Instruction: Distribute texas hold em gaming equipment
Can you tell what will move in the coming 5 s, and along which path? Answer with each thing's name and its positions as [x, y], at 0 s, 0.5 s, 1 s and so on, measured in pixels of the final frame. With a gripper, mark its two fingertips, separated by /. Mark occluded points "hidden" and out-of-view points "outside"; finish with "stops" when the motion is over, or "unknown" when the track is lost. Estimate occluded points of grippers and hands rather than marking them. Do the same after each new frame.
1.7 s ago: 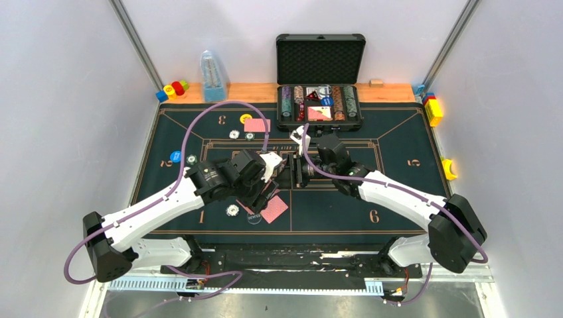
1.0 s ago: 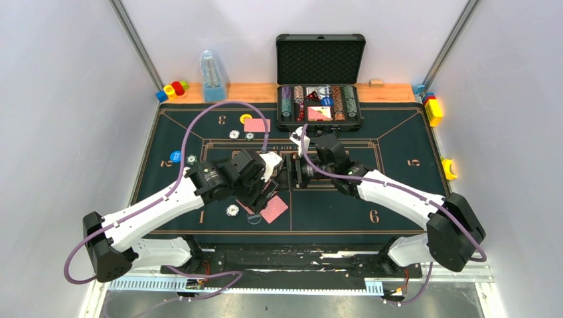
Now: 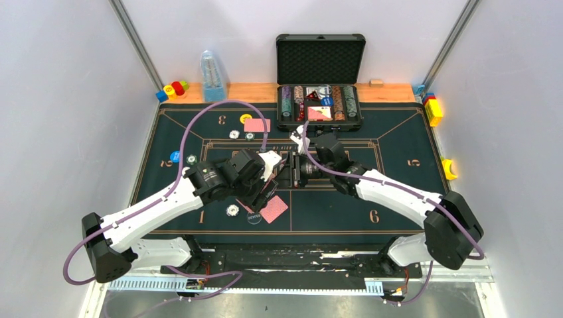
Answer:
red-backed playing card: hidden [282, 174] [291, 184] [278, 202] [273, 209] stops
right gripper: [273, 180]/[274, 183] [287, 174]/[287, 176] [296, 182]/[297, 184] [282, 198]/[283, 201] [274, 197]/[276, 203] [276, 180]/[281, 186] [271, 177]/[276, 186] [266, 180]/[270, 189] [266, 179]/[270, 188] stops

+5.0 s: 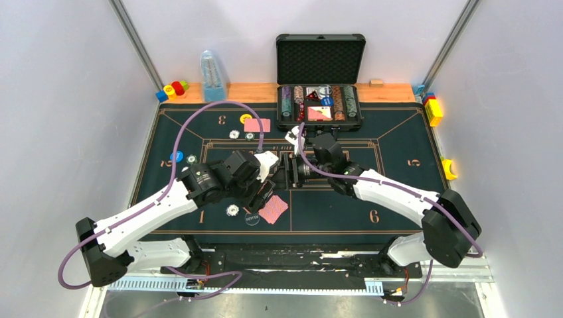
red-backed playing card: hidden hidden hidden [272, 180] [289, 169] [284, 154] [218, 159] [185, 164] [184, 168] stops
right gripper: [270, 178]/[274, 185] [270, 180]/[272, 185] [272, 180]/[273, 183] [276, 177]/[277, 180] [299, 166]/[300, 169] [292, 152]/[293, 154] [228, 154]/[230, 156] [195, 160]/[197, 162] [197, 159]/[201, 164] [220, 155]/[226, 162] [271, 149]/[280, 160]

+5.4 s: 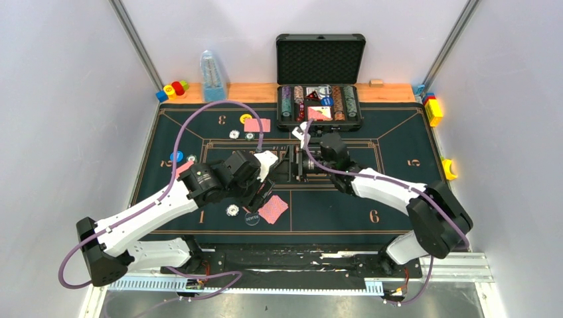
left gripper: [253, 212]/[271, 187] [252, 213]/[271, 190] [252, 213]/[271, 190] [253, 213]/[272, 189] [254, 212]/[273, 188] [255, 212]/[274, 187] [258, 212]/[276, 187] [260, 212]/[278, 187] stops
right gripper: [271, 170]/[275, 180] [264, 182]/[269, 191] [264, 182]/[269, 190] [266, 181]/[270, 189] [267, 180]/[271, 188] [269, 179]/[272, 187] [272, 178]/[276, 187] stops

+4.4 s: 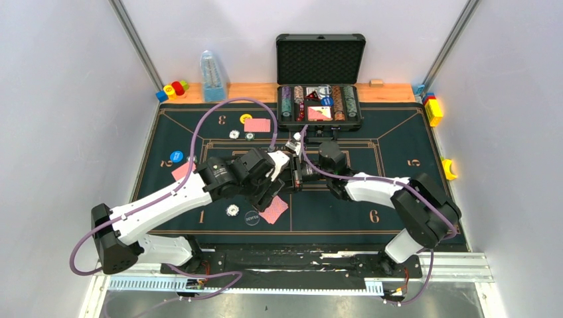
red-backed playing card: hidden hidden hidden hidden hidden hidden [272, 179] [281, 173] [286, 168] [290, 140] hidden
left gripper: [262, 210]/[282, 186] [262, 210]/[282, 186] [261, 210]/[282, 186] [260, 209]/[281, 185] [260, 209]/[281, 185] [260, 209]/[280, 186] [259, 210]/[279, 186] [259, 210]/[279, 186] [259, 210]/[279, 185] [256, 211]/[275, 187] [249, 212]/[266, 188]
right gripper: [276, 177]/[279, 185] [274, 177]/[277, 185] [273, 177]/[276, 184] [274, 177]/[276, 183] [275, 177]/[277, 181] [278, 176]/[279, 179] [282, 174]/[283, 176] [290, 168]/[291, 170] [294, 164]/[295, 166] [299, 140]/[300, 143] [271, 163]/[273, 166]

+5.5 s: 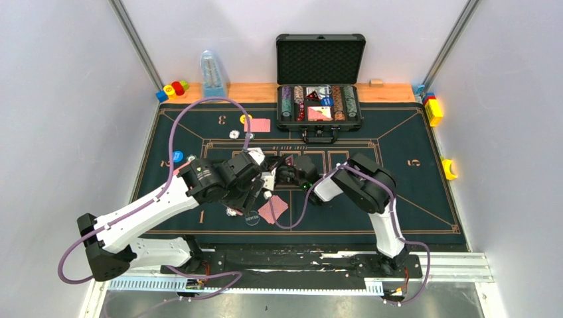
right gripper: [249, 166]/[251, 170] [246, 170]/[248, 174] [246, 168]/[247, 171] [245, 165]/[246, 168] [245, 164]/[246, 167] [245, 164]/[247, 168] [246, 164]/[248, 169] [246, 163]/[248, 170] [247, 164]/[250, 172] [253, 162]/[257, 171] [281, 144]/[286, 155]

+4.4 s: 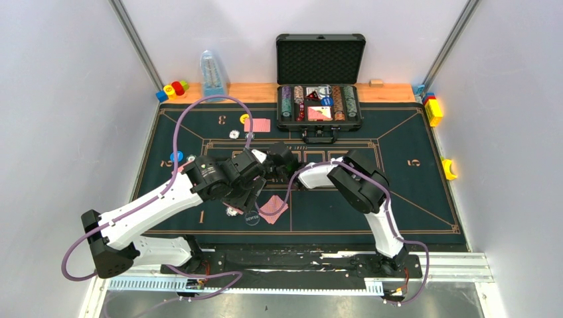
left gripper: [245, 212]/[263, 184] [247, 212]/[265, 186] [249, 213]/[267, 188] [252, 215]/[271, 189] stops
right gripper: [249, 164]/[252, 173] [277, 146]/[282, 157] [305, 129]/[312, 141] [289, 150]/[294, 162] [269, 172]/[273, 183] [265, 180]/[270, 190] [265, 183]/[270, 193] [267, 180]/[272, 189] [269, 180]/[273, 187] stops

